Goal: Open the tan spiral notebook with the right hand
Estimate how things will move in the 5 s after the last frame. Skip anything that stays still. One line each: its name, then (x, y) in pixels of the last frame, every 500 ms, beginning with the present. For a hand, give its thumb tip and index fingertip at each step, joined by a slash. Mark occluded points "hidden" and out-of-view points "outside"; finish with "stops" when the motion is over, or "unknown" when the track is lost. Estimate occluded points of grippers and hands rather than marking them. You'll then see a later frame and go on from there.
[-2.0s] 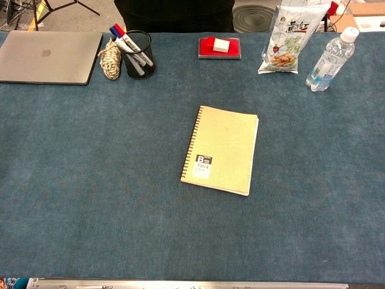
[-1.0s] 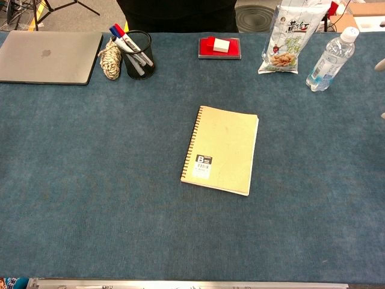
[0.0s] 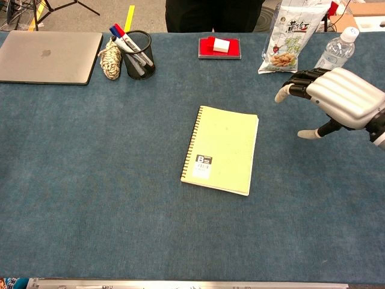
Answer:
tan spiral notebook: (221, 151) (221, 151) (221, 151) (221, 151) (221, 151) (221, 151) (221, 151) (221, 151) (220, 150) (215, 148) (208, 145)
five-fingered robot hand: (298, 134)/(277, 101) (283, 144)/(259, 115) (271, 150)/(247, 123) (263, 158)/(239, 132) (257, 155)/(236, 134) (257, 155)/(237, 135) (254, 158)/(233, 137) (254, 159)/(233, 139) (252, 159)/(229, 139) (247, 153)/(225, 131) (239, 145)/(218, 122)

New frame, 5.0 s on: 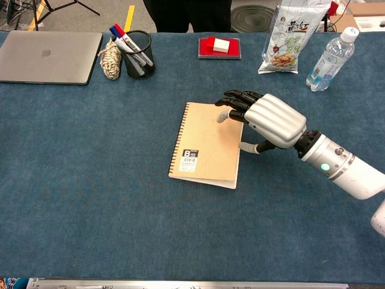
tan spiral notebook: (208, 145) (200, 141) (199, 140) (189, 137) (179, 136) (172, 138) stops
five-fingered robot hand: (239, 145)/(218, 122) (225, 132)/(203, 105) (200, 120)/(177, 92) (169, 113)/(147, 83) (146, 112)/(125, 83) (139, 109)/(118, 81) (138, 108)/(117, 81) (158, 104)/(138, 76) (185, 97)/(165, 69) (227, 90)/(207, 61) (279, 89)/(261, 59)

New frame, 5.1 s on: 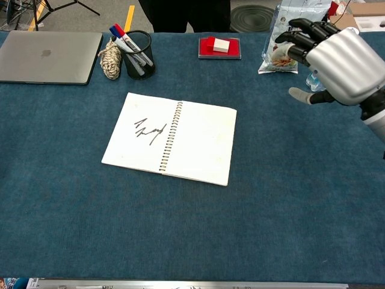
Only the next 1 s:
five-fingered robot hand: (289, 90)/(272, 59) (355, 101)/(343, 63) outside

